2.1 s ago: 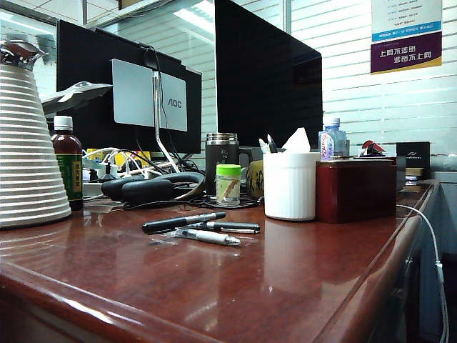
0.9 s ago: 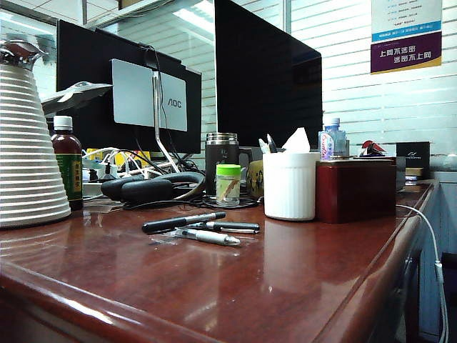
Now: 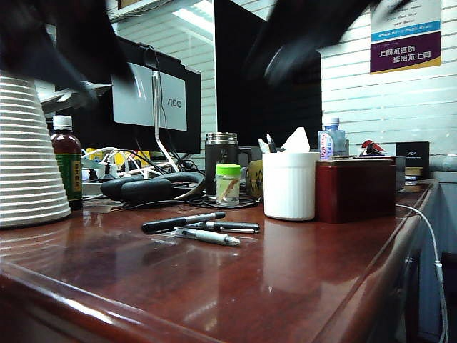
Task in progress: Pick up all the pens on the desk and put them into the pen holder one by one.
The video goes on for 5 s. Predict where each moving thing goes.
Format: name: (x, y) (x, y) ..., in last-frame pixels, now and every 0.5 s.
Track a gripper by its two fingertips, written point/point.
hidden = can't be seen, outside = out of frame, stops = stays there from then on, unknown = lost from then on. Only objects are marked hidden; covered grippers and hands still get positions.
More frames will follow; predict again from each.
black capped pen: (184, 222) (184, 222) (184, 222) (183, 222) (178, 221) (171, 219) (205, 134) (253, 50) (281, 92) (279, 122) (276, 129)
white retractable pen: (200, 236) (200, 236) (200, 236) (200, 236) (199, 235) (192, 234) (188, 236) stops
robot's left gripper: (93, 100)/(137, 92) (89, 159)/(137, 159) (78, 171)/(128, 171) (66, 182)/(116, 183) (56, 187)/(107, 190) (49, 189)/(100, 194) (48, 188)/(99, 193) (65, 174)/(116, 178) (82, 157)/(132, 158) stops
robot's right gripper: (250, 74)/(272, 78) (221, 177)/(236, 168) (190, 192)/(202, 179) (188, 222)/(192, 201) (183, 236)/(184, 213) (181, 232)/(181, 227) (181, 162)/(184, 159) (252, 28)/(256, 30) (275, 103)/(279, 104) (275, 127)/(279, 128) (267, 129)/(283, 133)

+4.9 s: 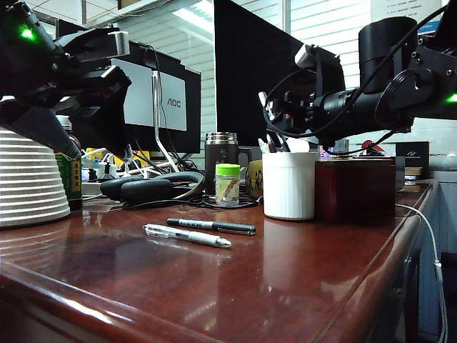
black capped pen: (276, 125) (281, 160) (283, 175) stops
black pen with labelled barrel: (211, 226) (211, 226) (211, 226) (211, 226) (211, 226) (211, 226) (224, 197) (250, 140) (277, 83) (282, 107) (281, 132)
robot's left gripper: (80, 156)/(131, 159) (76, 160)/(127, 163) (101, 155)/(151, 149) (99, 173)/(148, 161) (82, 191)/(130, 182) (69, 200)/(118, 192) (65, 201)/(114, 195) (66, 200)/(115, 194) (71, 196)/(119, 190) (77, 188)/(125, 184) (74, 188)/(123, 184)
robot's right gripper: (268, 129)/(283, 133) (264, 127)/(286, 133) (263, 48)/(283, 59) (226, 135)/(244, 137) (222, 211)/(237, 207) (197, 230)/(213, 222) (204, 234)/(207, 233) (195, 104)/(199, 105) (276, 70)/(279, 72) (281, 112)/(285, 114) (280, 126)/(283, 127)

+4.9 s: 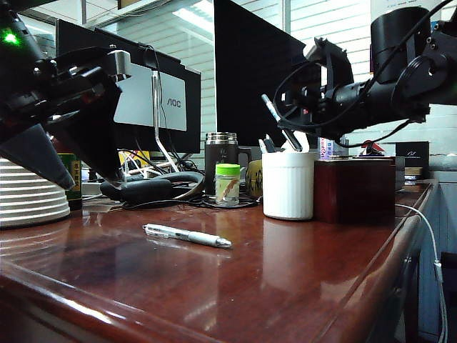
black pen with labelled barrel: (281, 123) (281, 159) (281, 174) stops
white retractable pen: (188, 236) (188, 236) (188, 236) (188, 236) (187, 235) (180, 231) (189, 175) (245, 66) (273, 105) (277, 121) (287, 167)
robot's left gripper: (74, 188)/(123, 185) (75, 186)/(125, 183) (81, 187)/(129, 181) (27, 211)/(75, 218) (19, 215)/(67, 223) (39, 203)/(89, 208) (69, 187)/(118, 187) (136, 128)/(180, 112) (143, 123)/(187, 108) (146, 136)/(190, 123) (146, 137)/(190, 124)
robot's right gripper: (280, 126)/(283, 128) (275, 124)/(288, 129) (249, 80)/(263, 93) (181, 164)/(204, 172) (168, 239)/(194, 233) (186, 242)/(190, 241) (186, 162)/(190, 162) (248, 66)/(251, 67) (279, 112)/(283, 114) (274, 134)/(278, 135) (267, 132)/(284, 137)

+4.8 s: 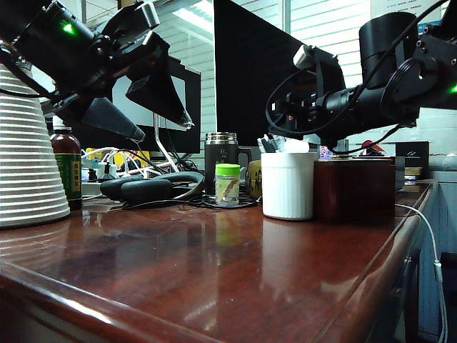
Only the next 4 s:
robot's left gripper: (146, 137)/(190, 124) (147, 124)/(188, 108) outside outside outside outside/(0, 155) outside outside outside
robot's right gripper: (269, 132)/(283, 136) (273, 67)/(284, 71) outside outside outside outside outside outside outside

